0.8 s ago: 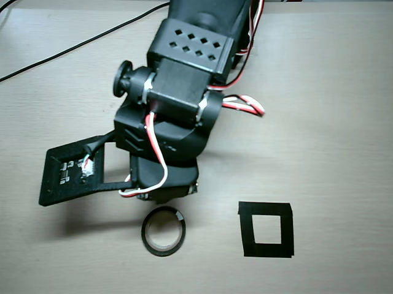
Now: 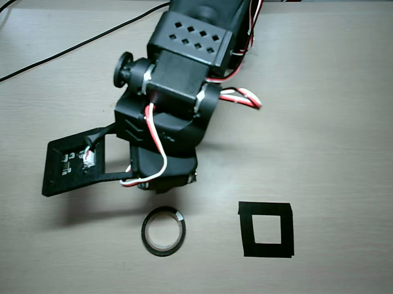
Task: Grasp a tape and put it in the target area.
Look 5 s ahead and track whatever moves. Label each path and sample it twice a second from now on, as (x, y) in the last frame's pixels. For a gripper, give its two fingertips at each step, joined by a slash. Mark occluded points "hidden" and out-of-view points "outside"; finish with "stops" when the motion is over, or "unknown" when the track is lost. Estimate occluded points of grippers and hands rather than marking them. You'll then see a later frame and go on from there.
black tape roll: (163, 231) (163, 231) (163, 231) (163, 231) (164, 230) (191, 230) (236, 230) (281, 230) (273, 232) stops
black robot gripper: (161, 192)/(161, 187) (169, 196)/(168, 190) (177, 200)/(175, 192) (176, 215)/(169, 197) (168, 221)/(162, 202) (191, 220)/(185, 205) (233, 219)/(228, 207) (276, 217)/(270, 209) (269, 220)/(263, 211) (278, 230)/(267, 212) (216, 233)/(209, 215)

